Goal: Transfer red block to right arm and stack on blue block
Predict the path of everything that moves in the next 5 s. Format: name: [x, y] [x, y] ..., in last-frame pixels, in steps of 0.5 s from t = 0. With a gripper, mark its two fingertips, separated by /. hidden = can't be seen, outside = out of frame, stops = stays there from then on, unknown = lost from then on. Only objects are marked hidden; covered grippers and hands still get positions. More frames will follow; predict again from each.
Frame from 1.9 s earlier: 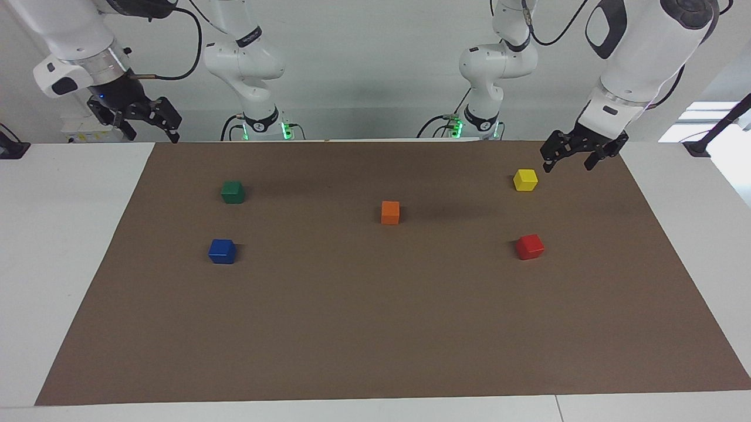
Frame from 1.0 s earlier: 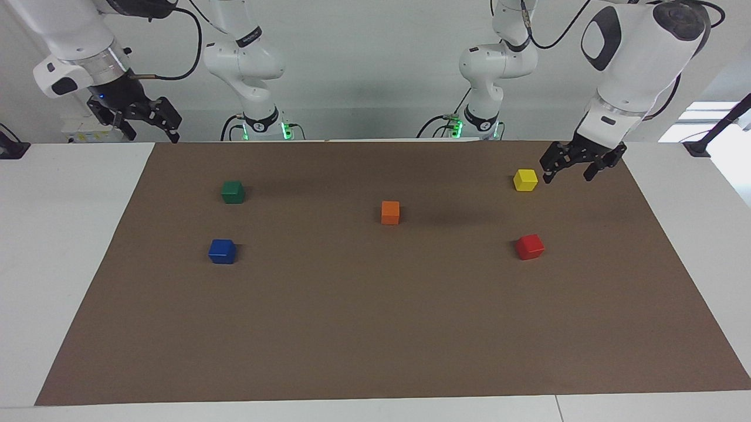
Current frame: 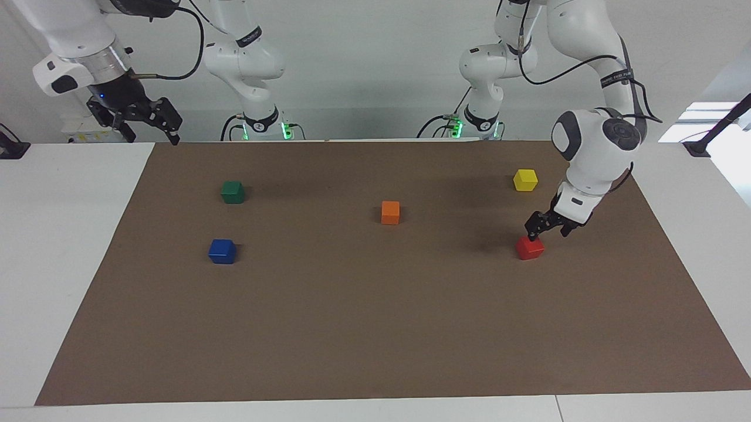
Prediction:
red block: [530, 246] [530, 246] [530, 246] [525, 231] [486, 195] [427, 164] [375, 155] [350, 161] [345, 165] [346, 168] [346, 174]
robot's left gripper: [533, 240]/[563, 235] [521, 250]/[549, 244] [514, 253]/[538, 248] [521, 237]/[536, 231] [478, 204]/[486, 193] [416, 165]/[418, 150] [366, 174]/[358, 157] [349, 175]/[341, 158] [342, 181]/[333, 165] [343, 182]/[335, 166] [362, 184]/[346, 156]
robot's right gripper: [133, 139]/[174, 141] [158, 150]/[198, 138] [202, 174]/[221, 149] [272, 201]/[266, 172] [310, 180]/[290, 156] [327, 165]/[307, 149] [348, 166]/[326, 151] [358, 169]/[336, 153] [363, 170]/[349, 158] [364, 170]/[353, 161] [364, 176]/[353, 166]

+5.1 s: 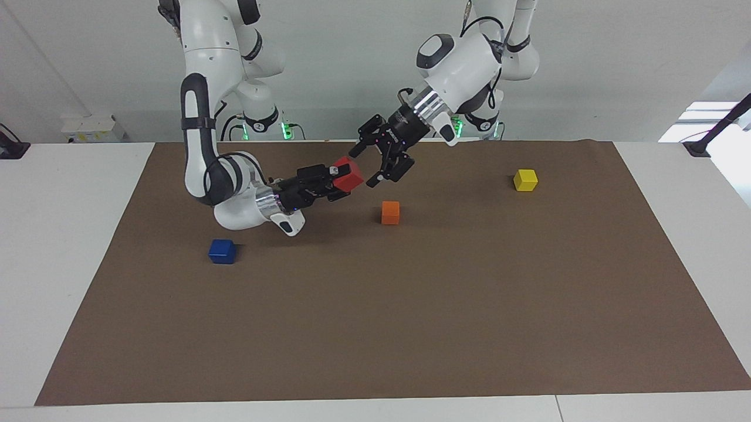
red block: [346, 175] [293, 182] [212, 207] [189, 234] [195, 247] [204, 245] [208, 242] stops
robot's left gripper: [369, 185]/[352, 157] [438, 209]/[417, 185] [496, 226]/[484, 204] [519, 221]/[530, 202] [528, 202]/[558, 190] [522, 190]/[554, 180] [530, 176]/[565, 169] [538, 182]/[574, 177] [540, 180]/[578, 177] [541, 176]/[579, 173] [542, 168]/[581, 165]
robot's right gripper: [361, 178]/[351, 169] [305, 190]/[307, 183] [214, 214]/[228, 213] [170, 244]/[191, 245] [189, 255]/[210, 257] [199, 252]/[219, 254] [202, 249]/[220, 251] stops

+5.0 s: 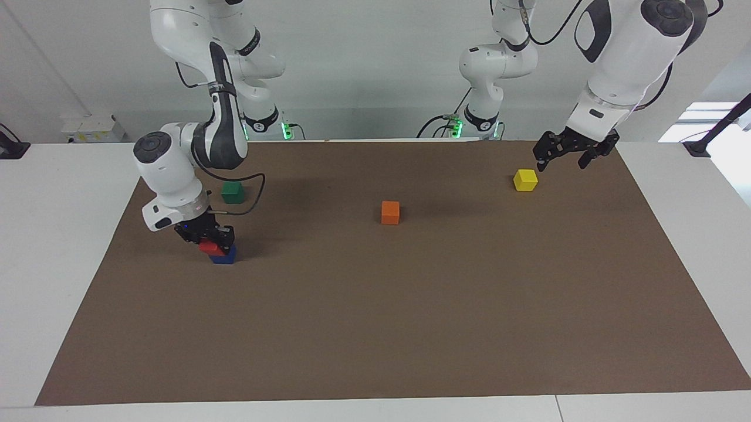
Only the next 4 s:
robot's right gripper: [207, 249]/[226, 252] [207, 249]/[226, 252] [200, 245]/[231, 250] [191, 230]/[224, 234] [171, 174]/[209, 176] [151, 137]/[193, 139] [150, 149]/[191, 151] [133, 148]/[176, 152] [132, 150]/[175, 154]

